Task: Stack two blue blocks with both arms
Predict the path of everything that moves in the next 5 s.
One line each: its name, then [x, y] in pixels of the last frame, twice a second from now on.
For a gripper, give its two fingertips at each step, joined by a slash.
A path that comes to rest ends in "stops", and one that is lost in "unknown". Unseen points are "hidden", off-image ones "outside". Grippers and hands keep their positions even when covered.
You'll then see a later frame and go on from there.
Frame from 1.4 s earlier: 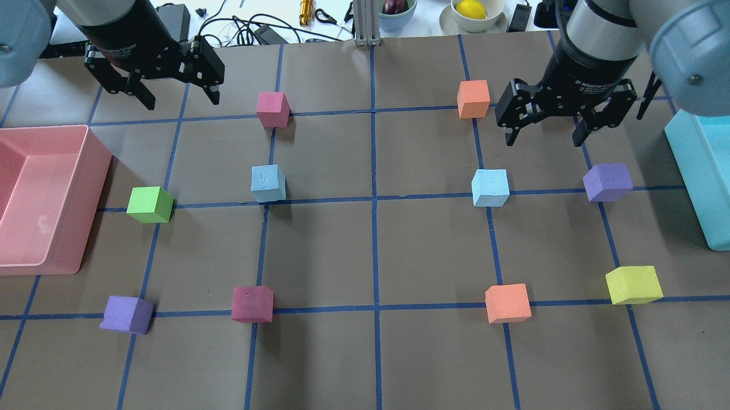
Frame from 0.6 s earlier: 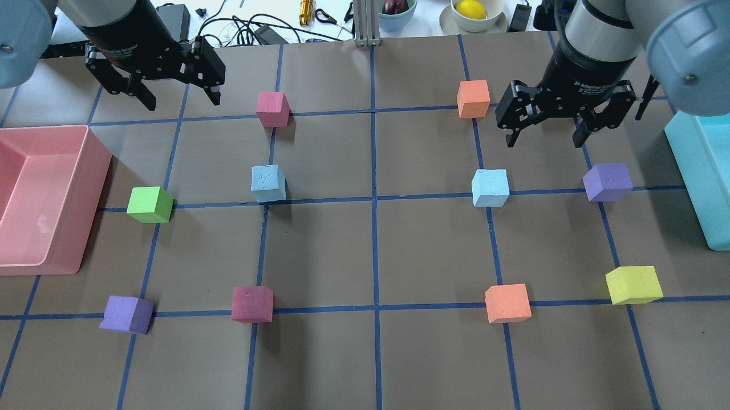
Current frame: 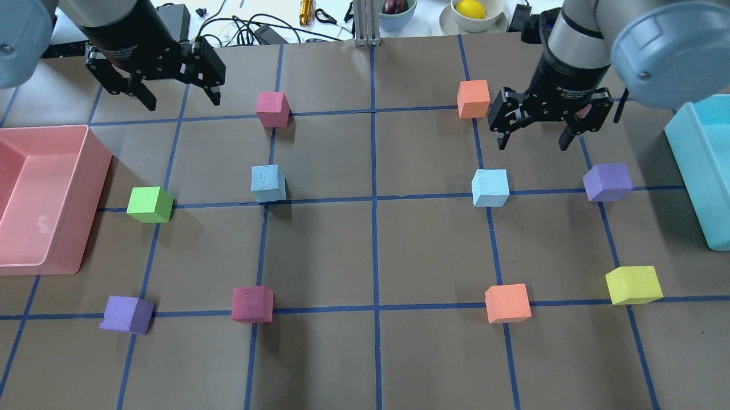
light blue block: [490, 188] [490, 188] [490, 188] [490, 188] [490, 186] [464, 192] [414, 205] [382, 222] [381, 232] [378, 236] [378, 238]
robot's right gripper: [503, 144]/[559, 145] [486, 143]/[533, 144] [475, 166]/[517, 167] [472, 179]/[512, 180] [480, 184]/[505, 184] [468, 175]/[492, 176] [402, 200]/[427, 200] [372, 219]/[396, 219] [371, 229]/[394, 229] [370, 234]/[393, 234] [367, 235]/[392, 235]

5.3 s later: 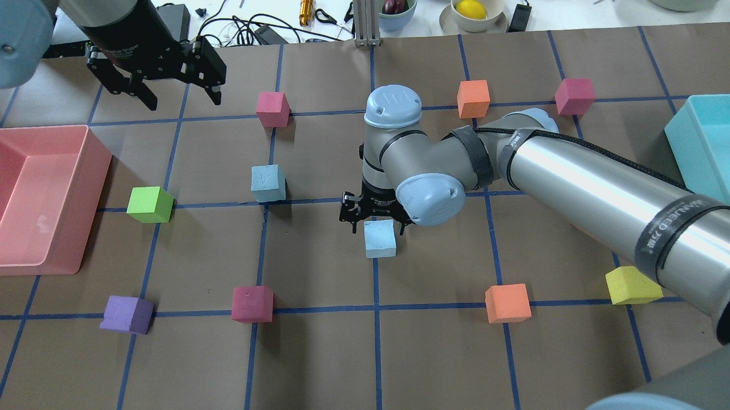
light blue block: [268, 183] [268, 183] [268, 183] [268, 183] [268, 183] [271, 184] [297, 190] [333, 198] [370, 205] [377, 214] [377, 220]
robot's left gripper: [158, 106]/[217, 100] [163, 113]/[221, 108] [190, 126]/[242, 120] [228, 150]/[271, 145] [245, 171]/[285, 167] [252, 183]/[287, 180] [273, 176]/[294, 174] [339, 174]/[362, 171] [360, 202]/[384, 199] [364, 215]/[388, 211] [365, 225]/[388, 221]
robot's right gripper: [358, 229]/[401, 231] [379, 199]/[423, 202] [447, 163]/[496, 165] [490, 142]/[545, 143] [499, 131]/[558, 131] [508, 146]/[569, 145] [514, 153]/[576, 152] [515, 153]/[577, 152] [514, 150]/[576, 149] [513, 146]/[574, 138] [510, 142]/[570, 134]

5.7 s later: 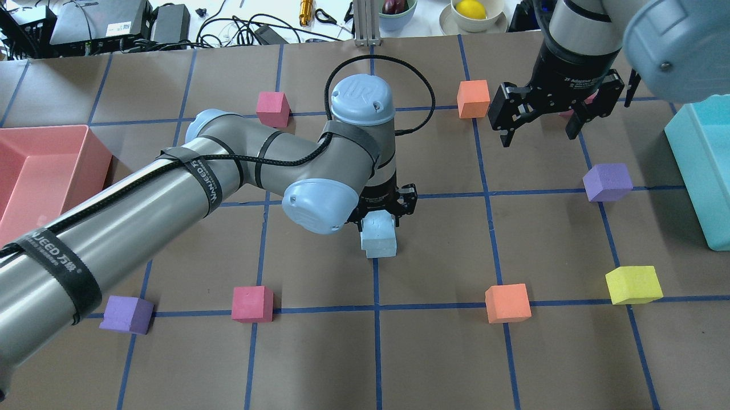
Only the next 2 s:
robot's left gripper: [361, 226]/[394, 221] [332, 192]/[379, 185] [242, 148]/[292, 142] [157, 107]/[214, 100] [150, 104]/[208, 97]

